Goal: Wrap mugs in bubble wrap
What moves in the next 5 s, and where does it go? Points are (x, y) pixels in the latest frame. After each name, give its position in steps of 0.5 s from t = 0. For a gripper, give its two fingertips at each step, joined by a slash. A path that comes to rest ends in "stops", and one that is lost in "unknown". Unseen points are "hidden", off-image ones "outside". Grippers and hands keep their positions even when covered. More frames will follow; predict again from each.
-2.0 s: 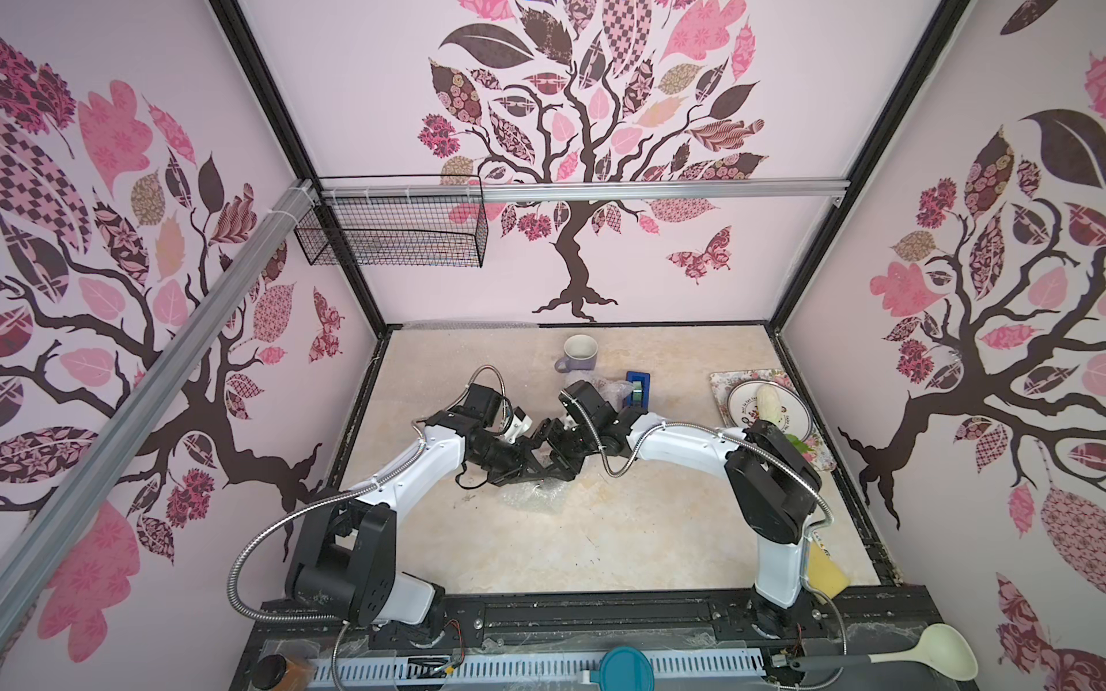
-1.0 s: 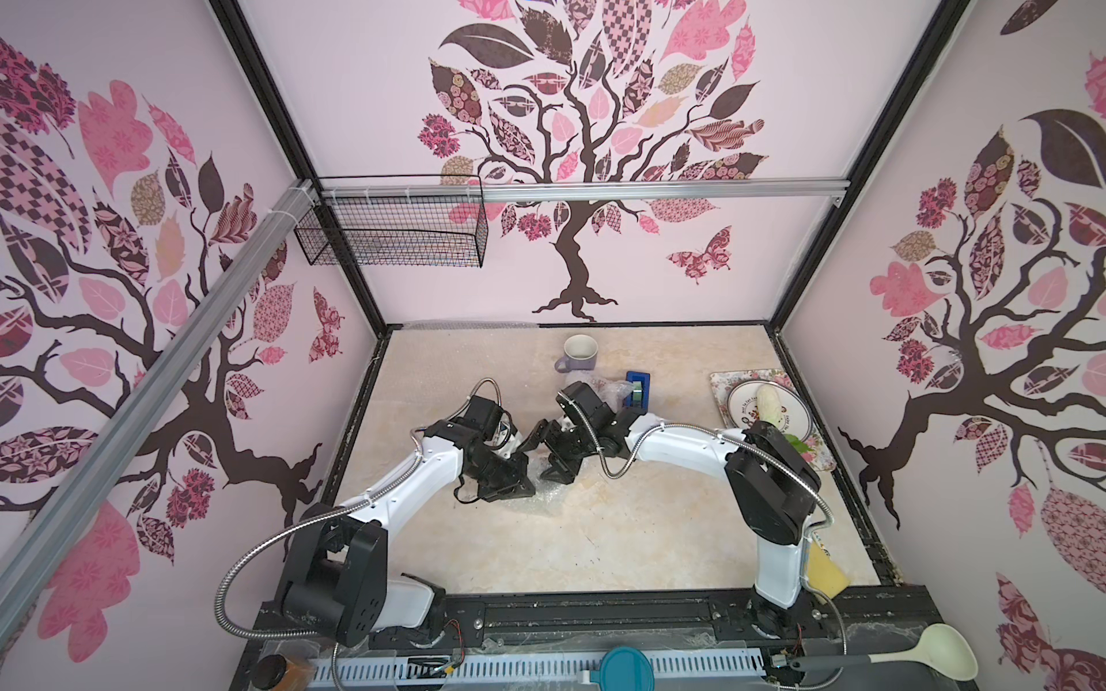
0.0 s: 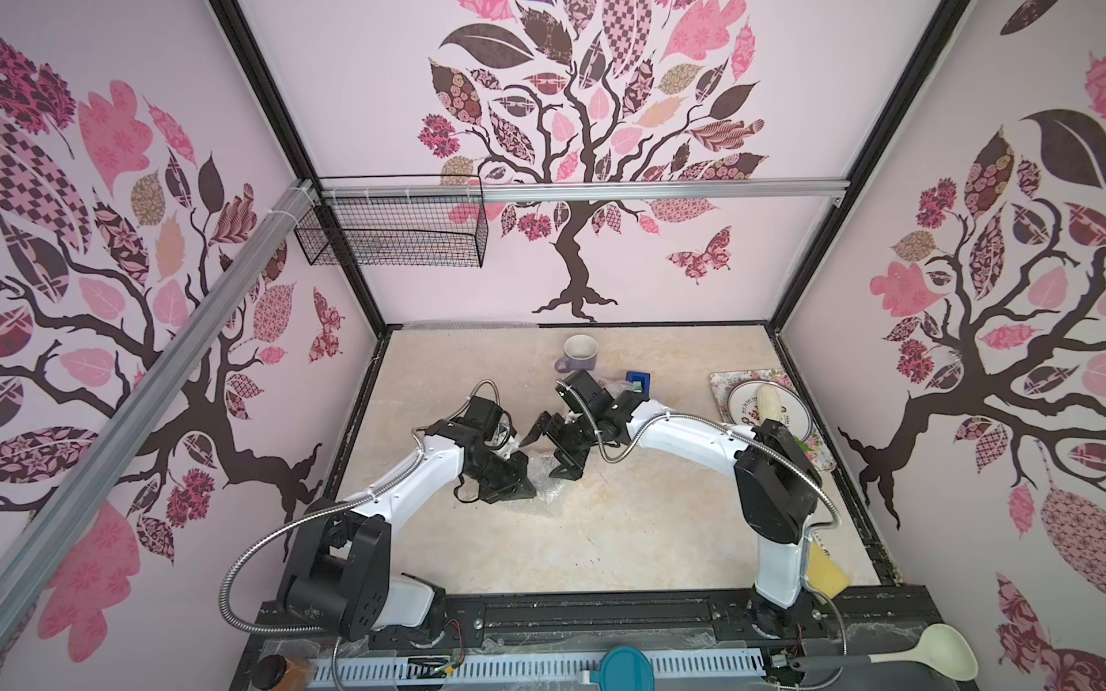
bubble-wrapped white mug: (543, 479) (544, 479) (544, 479) (544, 479) (544, 478) (545, 476) (546, 475) (546, 475) (545, 466) (542, 425) (545, 412)
left gripper: (537, 492)/(532, 498) (537, 492)/(532, 498) (537, 492)/(532, 498) (537, 492)/(532, 498) (537, 485)/(532, 491) (530, 453)/(525, 458) (473, 408)/(468, 415) (498, 485)/(498, 501) (516, 475)/(518, 494) (516, 428)/(521, 445) (475, 404)/(468, 418)
right gripper: (522, 442)/(550, 475) (529, 428)/(556, 458) (537, 451)/(552, 465) (543, 467)/(550, 472) (545, 464)/(553, 470) (555, 435)/(568, 445) (600, 430)/(627, 444) (586, 501)/(600, 508) (558, 492)/(574, 498) (546, 452)/(562, 460) (555, 445)/(574, 454)

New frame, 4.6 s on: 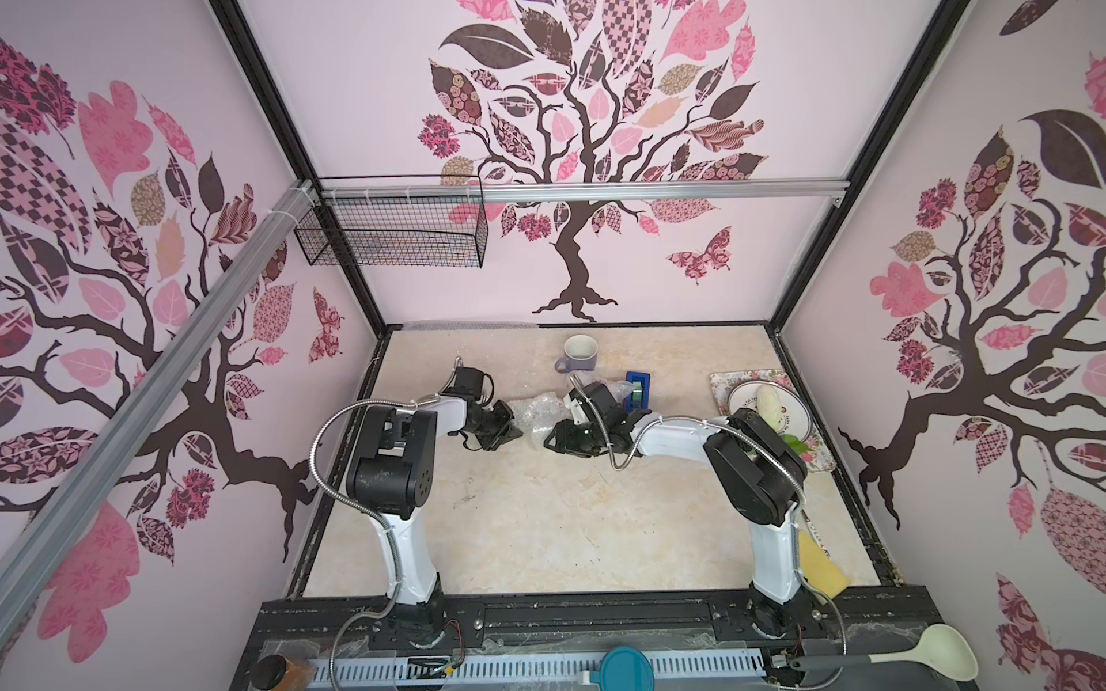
bubble wrap sheet: hidden hidden hidden hidden hidden hidden (572, 548) (573, 532) (573, 516) (568, 509) (563, 510)
left gripper: (515, 416)/(520, 434) (465, 401)/(454, 415) (515, 363)/(512, 373) (507, 387)/(502, 399) (499, 412)/(493, 425) (556, 451)/(547, 460) (657, 499)/(645, 501) (601, 492)/(589, 495) (544, 485)/(534, 489) (520, 462)/(498, 468) (502, 447)/(484, 455)
right gripper: (544, 442)/(560, 451) (558, 446)/(577, 454) (596, 434)/(619, 449) (621, 421)/(644, 437) (645, 409)/(669, 425) (663, 404)/(687, 418) (677, 403)/(700, 415) (644, 372)/(660, 383) (611, 341)/(619, 351) (590, 342)/(597, 351) (598, 349)/(604, 357)

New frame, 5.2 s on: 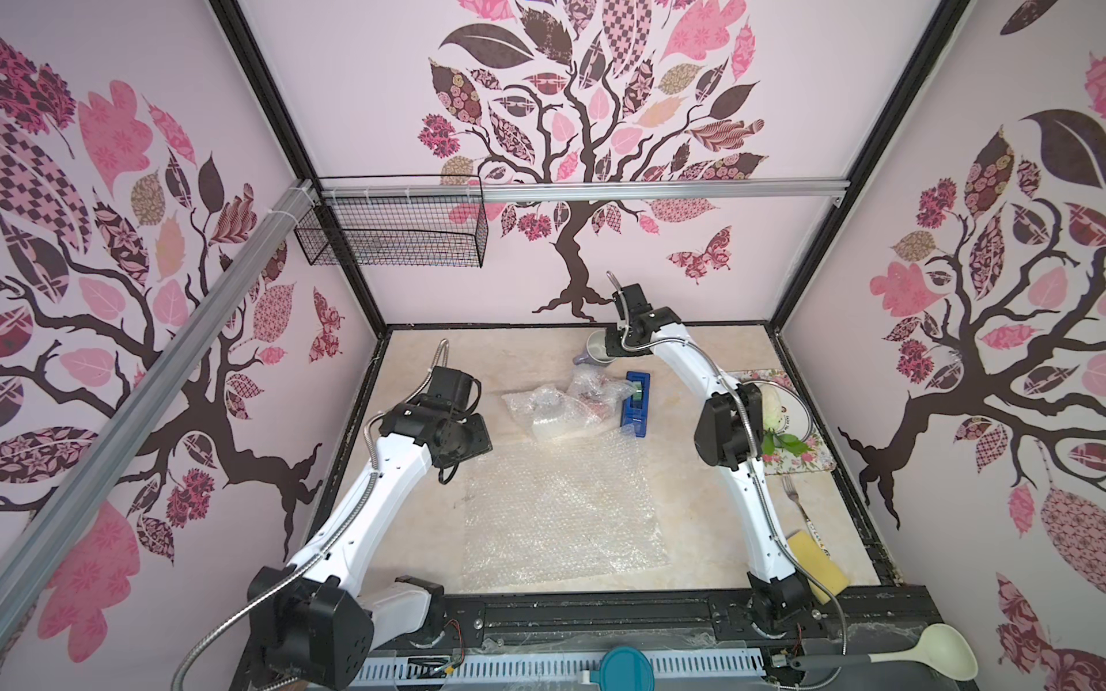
lavender mug: (598, 351) (596, 461) (575, 502) (561, 500) stops
bubble wrap sheet: (563, 511) (563, 511) (563, 511) (563, 511) (563, 511) (563, 511) (547, 512) (534, 515) (525, 518) stops
left gripper: (491, 446)/(480, 454) (480, 437)/(470, 446) (478, 453)/(468, 462) (478, 456)/(468, 465) (494, 448)/(490, 460) (519, 436)/(516, 454) (516, 432)/(512, 455) (527, 455)/(523, 473) (553, 492)/(548, 501) stops
right gripper: (607, 347)/(612, 356) (610, 444)/(620, 461) (579, 484)/(588, 498) (562, 485)/(573, 498) (619, 453)/(632, 472) (650, 528)/(655, 540) (624, 515)/(630, 523) (588, 493)/(595, 499) (551, 485)/(558, 491) (557, 487)/(573, 493) (570, 491)/(612, 498)

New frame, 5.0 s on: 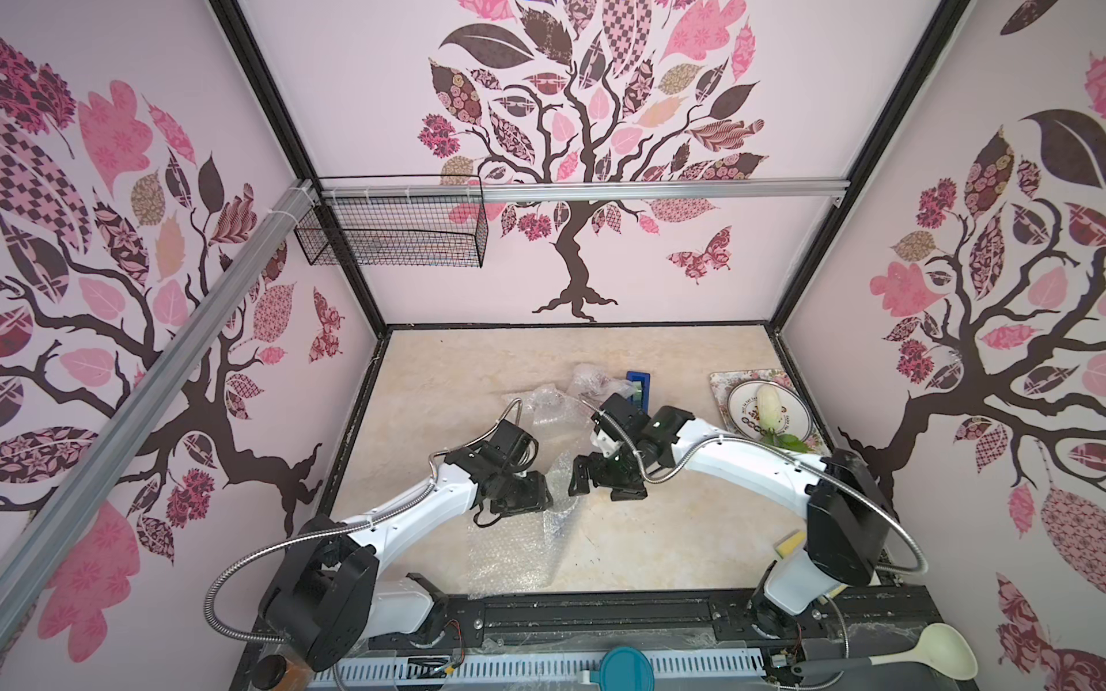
bubble wrap sheet: (524, 518) (524, 518) (524, 516) (524, 510) (527, 503) (535, 505) (538, 509) (541, 511) (545, 511) (546, 511) (554, 500)
left gripper: (551, 494)/(548, 508) (512, 478)/(505, 490) (486, 465)/(476, 478) (511, 466)/(503, 484) (547, 474)/(540, 495) (562, 485)/(553, 508) (569, 488)/(557, 511) (570, 490)/(558, 511) (543, 459)/(532, 482) (547, 467)/(539, 486) (559, 474)/(551, 491)
right gripper: (570, 491)/(612, 498) (566, 501)/(603, 503) (564, 499)/(600, 499) (565, 492)/(601, 494) (569, 479)/(606, 485) (576, 459)/(615, 473) (570, 461)/(597, 474) (568, 472)/(581, 480) (577, 474)/(586, 479) (578, 472)/(586, 479) (608, 428)/(618, 435)

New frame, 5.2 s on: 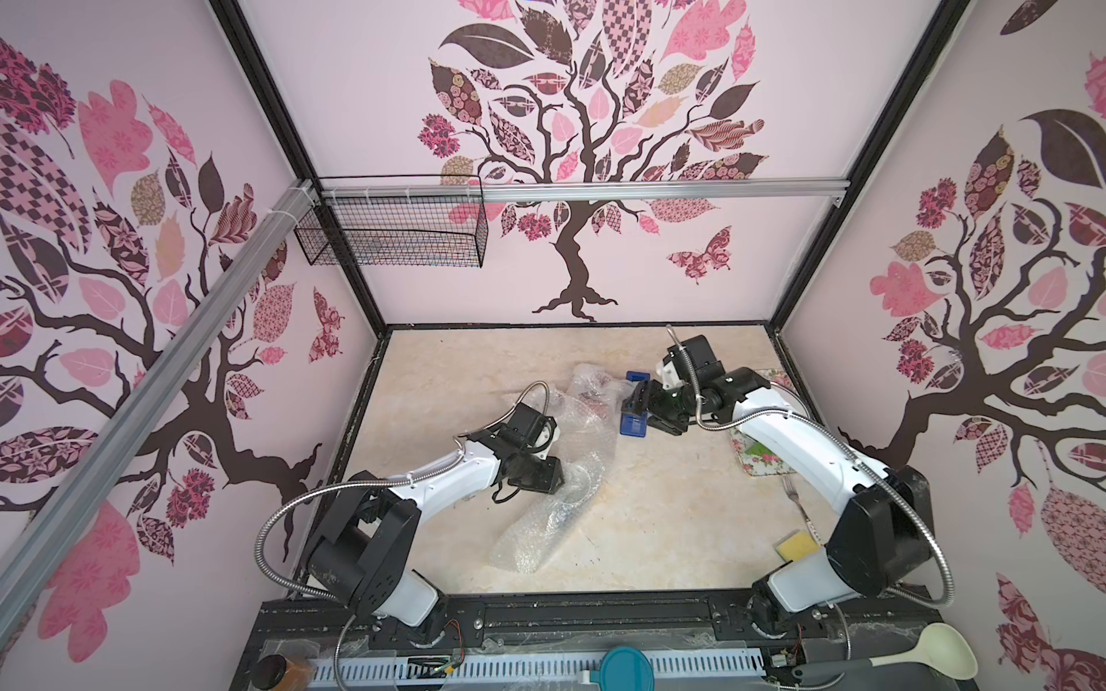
lavender mug: (570, 482) (586, 491) (590, 493) stops
bubble wrap sheet: (558, 494) (580, 498) (580, 504) (576, 510) stops
left gripper: (563, 475)/(555, 492) (579, 482)/(569, 497) (584, 484)/(573, 497) (586, 484)/(574, 496) (588, 483)/(576, 495) (592, 470)/(580, 482) (597, 466)/(585, 477) (599, 474)/(588, 485) (602, 482)/(591, 493) stops
right gripper: (624, 406)/(634, 413) (644, 446)/(654, 452) (629, 459)/(638, 464) (606, 464)/(613, 470) (584, 475)/(590, 482) (588, 498)/(596, 506) (590, 494)/(600, 503) (603, 477)/(619, 490) (617, 460)/(637, 477) (613, 473)/(629, 485) (604, 489)/(610, 503)

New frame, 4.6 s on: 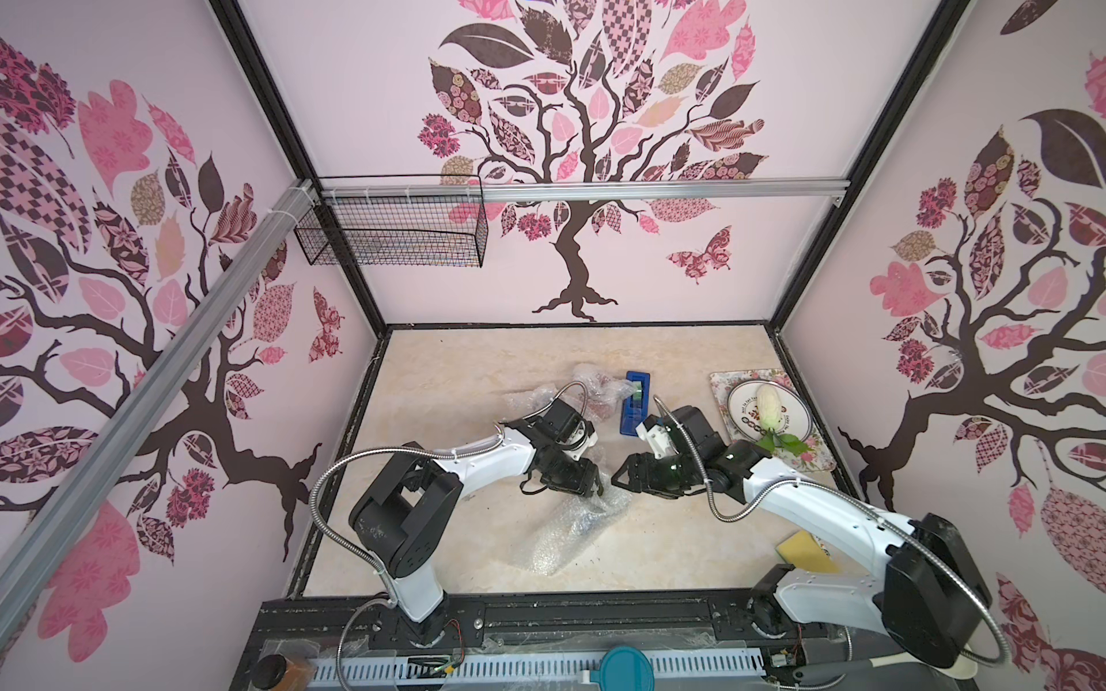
lavender mug: (598, 499) (594, 496) (589, 480) (588, 479) (588, 479) (588, 479) (589, 484) (595, 484) (600, 485) (606, 486) (610, 487)
bubble wrap sheet: (575, 518) (574, 517) (572, 501) (570, 501) (570, 501) (581, 487) (588, 487) (594, 487) (600, 487) (606, 488) (610, 489)
left gripper: (603, 485)/(593, 496) (601, 484)/(591, 494) (570, 423)/(563, 435) (528, 514)/(508, 532) (541, 527)/(534, 537) (588, 468)/(582, 475) (594, 458)/(586, 466) (604, 460)/(596, 468) (613, 463)/(606, 470) (621, 466)/(614, 473) (622, 470)/(615, 477)
right gripper: (610, 480)/(624, 489) (603, 491)/(607, 506) (593, 475)/(591, 494) (591, 475)/(589, 494) (591, 475)/(589, 494) (591, 475)/(589, 494) (596, 477)/(594, 494) (601, 466)/(604, 480) (606, 455)/(614, 467) (610, 446)/(621, 456) (608, 449)/(617, 458)

